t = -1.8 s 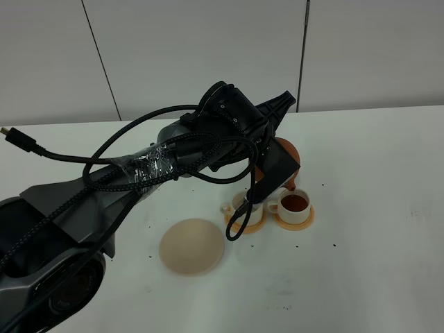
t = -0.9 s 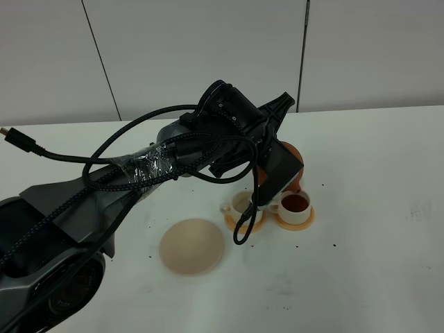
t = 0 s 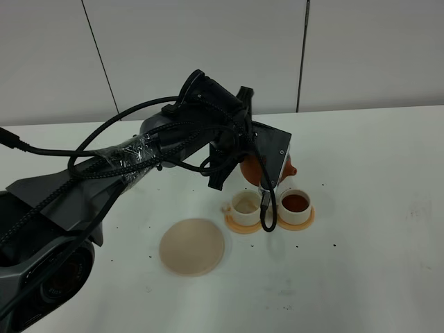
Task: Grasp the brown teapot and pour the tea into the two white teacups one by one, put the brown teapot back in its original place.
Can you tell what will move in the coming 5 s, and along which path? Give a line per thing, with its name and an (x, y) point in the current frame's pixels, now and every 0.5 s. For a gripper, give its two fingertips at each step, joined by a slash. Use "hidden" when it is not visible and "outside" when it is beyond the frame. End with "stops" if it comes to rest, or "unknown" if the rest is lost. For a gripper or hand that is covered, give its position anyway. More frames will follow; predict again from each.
brown teapot: (264, 165) (252, 160) (239, 166) (232, 150) (204, 164) (181, 184) (184, 182) (197, 174) (203, 175) (206, 176) (208, 179)
black robot gripper: (235, 160)/(241, 165) (222, 161)/(228, 166) (208, 167)/(214, 172) (201, 153)/(208, 157) (173, 165)/(180, 170) (150, 185)/(156, 190) (152, 182)/(158, 187) (166, 172)/(172, 177) (173, 169)/(180, 174) (177, 170)/(183, 175) (179, 172)/(186, 177)

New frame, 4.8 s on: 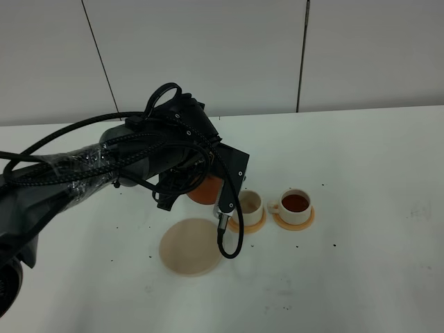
black robot gripper: (179, 171)/(185, 176) (180, 172)/(186, 177) (180, 173)/(187, 178) (180, 173)/(187, 178) (181, 174)/(187, 178) (182, 174)/(188, 179) (184, 167)/(190, 172) (185, 164)/(191, 168) (185, 163)/(191, 167) (186, 162)/(192, 167) (189, 158)/(195, 163)

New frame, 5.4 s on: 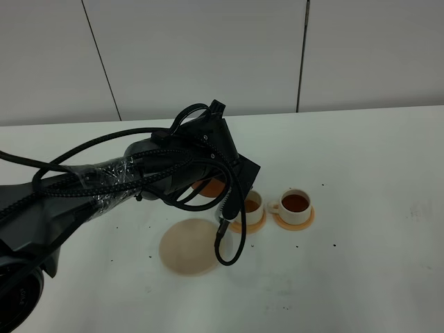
black robot gripper: (189, 158)/(195, 163) (189, 159)/(195, 164) (189, 159)/(195, 164) (190, 158)/(196, 163) (190, 157)/(196, 162) (190, 153)/(197, 158) (192, 152)/(198, 156) (194, 151)/(200, 156) (195, 151)/(201, 156) stops

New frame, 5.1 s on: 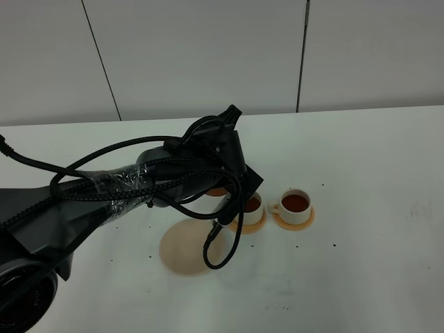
brown teapot: (217, 172) (220, 170) (221, 169) (221, 169) (221, 169) (223, 173) (221, 171) (211, 177) (198, 182) (199, 192) (199, 196)
black robot gripper: (198, 153)/(204, 157) (202, 150)/(208, 155) (203, 148)/(210, 153) (203, 148)/(210, 153) (204, 148)/(210, 153) (203, 154)/(209, 159) (196, 155)/(203, 160) (182, 171)/(188, 176) (166, 184)/(172, 189) (167, 197)/(173, 202) (167, 202)/(173, 207)

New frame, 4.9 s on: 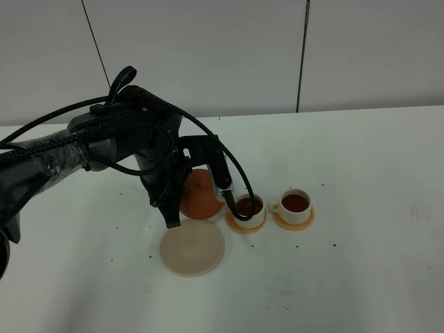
brown teapot: (199, 195) (198, 199) (198, 203) (202, 213) (192, 230) (187, 237) (187, 237) (188, 239) stops
black robot gripper: (167, 200)/(173, 205) (165, 205)/(172, 211) (164, 210)/(171, 217) (172, 223)/(179, 229) (164, 244)/(172, 250) (160, 253)/(168, 259) (159, 253)/(167, 259) (161, 255)/(169, 261) (163, 256)/(172, 262) (151, 257)/(166, 262) outside

